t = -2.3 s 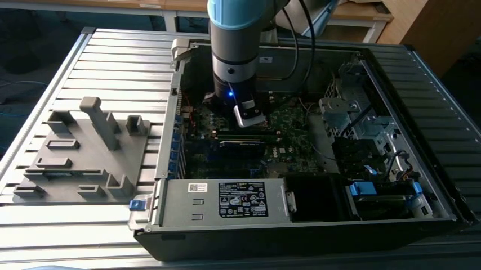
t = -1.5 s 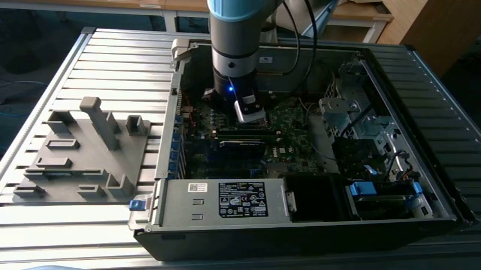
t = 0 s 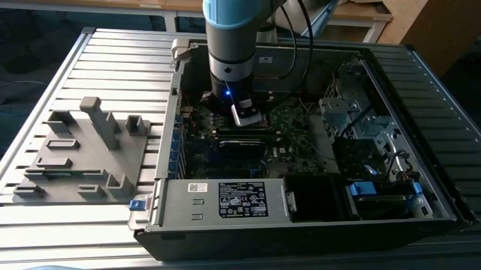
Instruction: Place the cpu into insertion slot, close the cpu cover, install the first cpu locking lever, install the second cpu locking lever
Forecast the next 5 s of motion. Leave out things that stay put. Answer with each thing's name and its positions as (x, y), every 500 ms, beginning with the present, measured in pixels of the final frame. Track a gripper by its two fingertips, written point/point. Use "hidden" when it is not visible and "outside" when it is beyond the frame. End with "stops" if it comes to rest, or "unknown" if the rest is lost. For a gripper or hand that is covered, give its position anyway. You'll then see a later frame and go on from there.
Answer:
gripper: (234, 126)/(233, 126) (234, 126)/(233, 126) (234, 120)/(234, 119) (234, 115)/(234, 115) (235, 113)/(234, 113) (238, 112)/(237, 112) (242, 113)/(242, 113) (243, 115)/(243, 115) (243, 119)/(243, 119) stops

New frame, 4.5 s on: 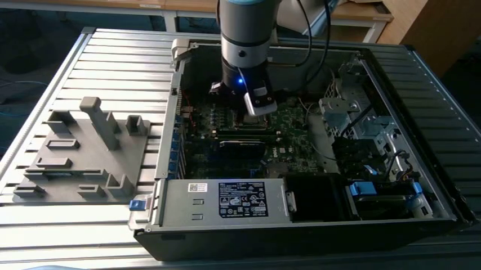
gripper: (243, 121)/(242, 121) (243, 122)/(242, 122) (242, 123)/(241, 123) (239, 125)/(239, 125) (238, 127)/(238, 127) (238, 128)/(237, 128) stops

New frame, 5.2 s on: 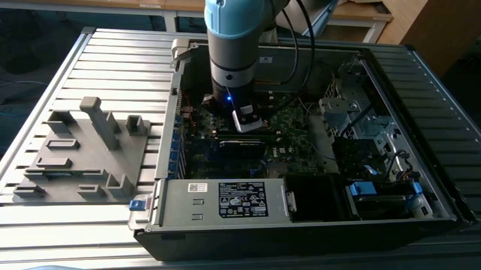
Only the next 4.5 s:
gripper: (234, 128)/(234, 128) (234, 127)/(234, 127) (234, 125)/(234, 125) (234, 125)/(234, 125) (237, 125)/(237, 125) (243, 124)/(242, 124) (244, 120)/(244, 120) (246, 116)/(246, 116) stops

